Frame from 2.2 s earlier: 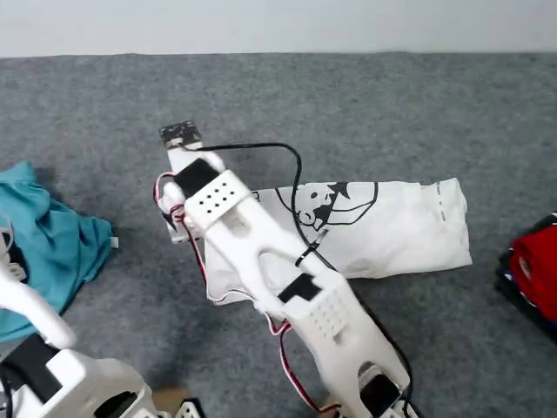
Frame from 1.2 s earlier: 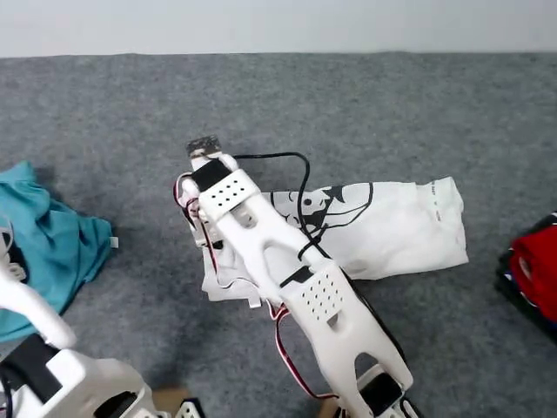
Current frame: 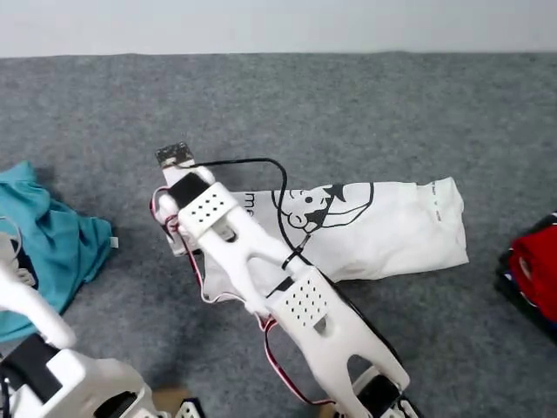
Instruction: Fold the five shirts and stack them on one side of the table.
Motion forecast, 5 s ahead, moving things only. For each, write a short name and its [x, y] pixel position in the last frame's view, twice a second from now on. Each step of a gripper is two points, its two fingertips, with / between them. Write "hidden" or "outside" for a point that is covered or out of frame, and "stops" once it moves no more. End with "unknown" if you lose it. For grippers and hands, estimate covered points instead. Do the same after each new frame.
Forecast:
white printed shirt: [333, 235] [332, 235] [334, 228] [361, 226] [383, 228] [391, 228] [395, 227] [398, 226] stops
left gripper: [33, 280]/[16, 279] [33, 280]/[16, 279] [45, 273]/[27, 271] [52, 270]/[35, 268] [53, 270]/[36, 268] [53, 270]/[36, 268] [53, 270]/[36, 268] [53, 270]/[36, 268] [53, 270]/[36, 268] [52, 270]/[34, 268] [46, 264]/[29, 262]
right gripper: [200, 254]/[223, 243] [219, 241]/[229, 236] [248, 199]/[258, 195] [328, 201]/[337, 198] [401, 212]/[410, 211] [427, 211]/[436, 212] [434, 210]/[443, 211] [441, 206]/[452, 208] [447, 200]/[461, 203] [438, 216]/[461, 219] [418, 261]/[444, 262]

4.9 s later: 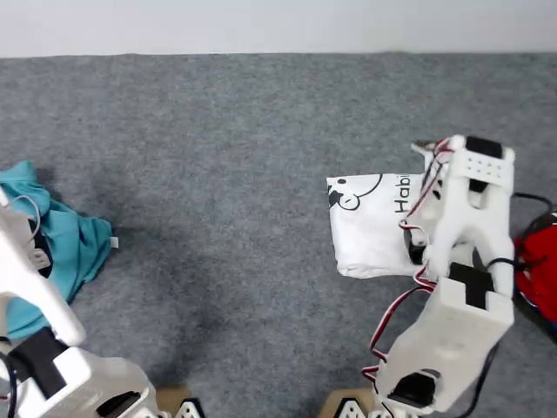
white printed shirt: [399, 225] [399, 229] [400, 228] [400, 228] [399, 228] [396, 231] [395, 233] [395, 233] [390, 216] [384, 196] [379, 183]
right gripper: [417, 260]/[444, 261] [421, 263]/[442, 264] [443, 227]/[464, 231] [426, 231]/[447, 233] [381, 251]/[404, 251] [392, 242]/[415, 243] [406, 241]/[428, 243] [425, 251]/[446, 255] [425, 229]/[446, 233] [421, 198]/[442, 199] [418, 159]/[439, 159]

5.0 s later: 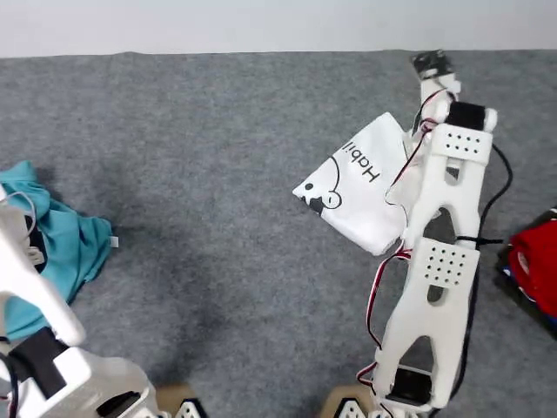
white printed shirt: [379, 183] [379, 183] [379, 183] [379, 183] [378, 180] [387, 173] [434, 167] [480, 160] [521, 162] [534, 196] [547, 230]
right gripper: [418, 159]/[439, 159] [418, 141]/[440, 148] [406, 159]/[430, 173] [383, 196]/[408, 214] [378, 199]/[400, 214] [391, 189]/[401, 197] [448, 176]/[457, 184] [505, 163]/[512, 171] [550, 152]/[555, 160] outside outside

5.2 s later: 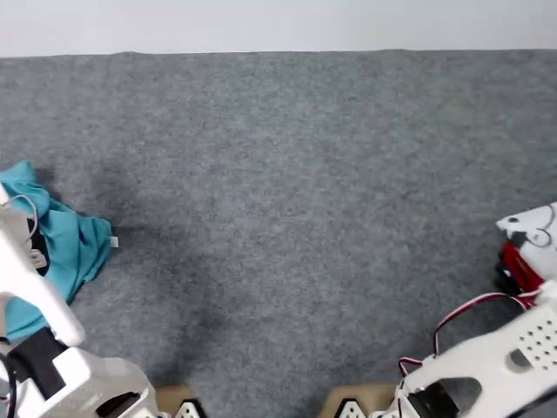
white printed shirt: [553, 244] [554, 275] [554, 275] [554, 275] [553, 277] stops
teal shirt: [39, 250] [39, 250] [39, 250] [39, 250] [39, 250] [39, 250] [39, 250] [39, 250] [39, 250] [63, 226] [123, 166]
left gripper: [45, 265]/[28, 263] [52, 271]/[35, 269] [54, 273]/[37, 271] [54, 273]/[37, 271] [54, 273]/[37, 271] [54, 273]/[37, 271] [59, 264]/[42, 262] [65, 252]/[45, 252] [60, 239]/[35, 242] [75, 193]/[57, 200] [130, 140]/[117, 143]
right gripper: outside outside outside outside outside outside outside [537, 303]/[546, 311] [523, 295]/[532, 302] [517, 303]/[525, 309] [511, 309]/[520, 315]

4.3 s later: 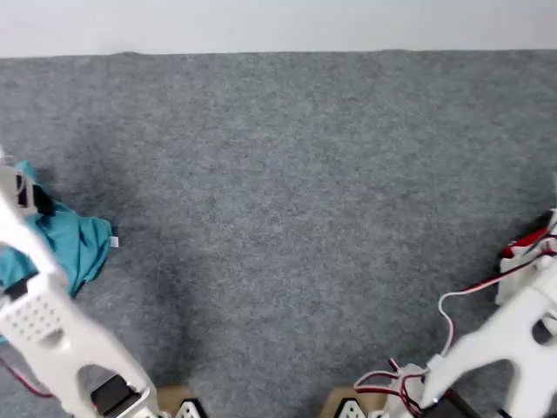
teal shirt: [39, 250] [99, 190] [158, 131] [172, 168] [186, 205] [186, 212] [186, 212] [186, 211] [189, 216] [197, 231] [197, 231]
left gripper: [52, 214]/[33, 223] [108, 162]/[93, 166] [164, 109]/[153, 109] [123, 147]/[110, 150] [83, 186]/[66, 190] [27, 201]/[1, 215] [18, 218]/[0, 232] [17, 229]/[0, 244] [24, 228]/[1, 243] [42, 227]/[6, 241] [71, 230]/[33, 238]
right gripper: [519, 301]/[527, 307] [513, 307]/[522, 313] [508, 312]/[517, 318] [469, 292]/[478, 294] [429, 272]/[439, 270] [366, 215]/[380, 210] [316, 188]/[333, 182] [298, 189]/[312, 183] [303, 213]/[312, 209] [312, 284]/[323, 278] [307, 254]/[325, 246]

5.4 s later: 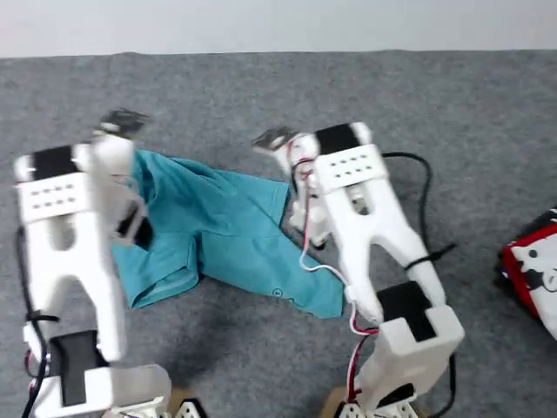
teal shirt: [197, 231] [197, 231] [197, 231] [195, 226] [180, 239] [173, 246] [172, 248] [172, 248] [169, 244] [153, 224] [107, 233]
left gripper: [145, 249]/[108, 235] [197, 271]/[165, 254] [191, 273]/[180, 266] [133, 237]/[124, 233] [70, 267]/[61, 263] [64, 290]/[56, 286] [67, 295]/[58, 290] [68, 295]/[59, 291] [60, 286]/[53, 283] [17, 242]/[15, 241] [6, 189]/[1, 189]
right gripper: [318, 247]/[335, 239] [372, 250]/[388, 243] [386, 278]/[401, 269] [386, 278]/[401, 269] [323, 277]/[338, 267] [249, 277]/[265, 264] [227, 282]/[243, 269] [220, 288]/[233, 277] [227, 279]/[239, 270] [289, 209]/[301, 199] [333, 173]/[345, 161]

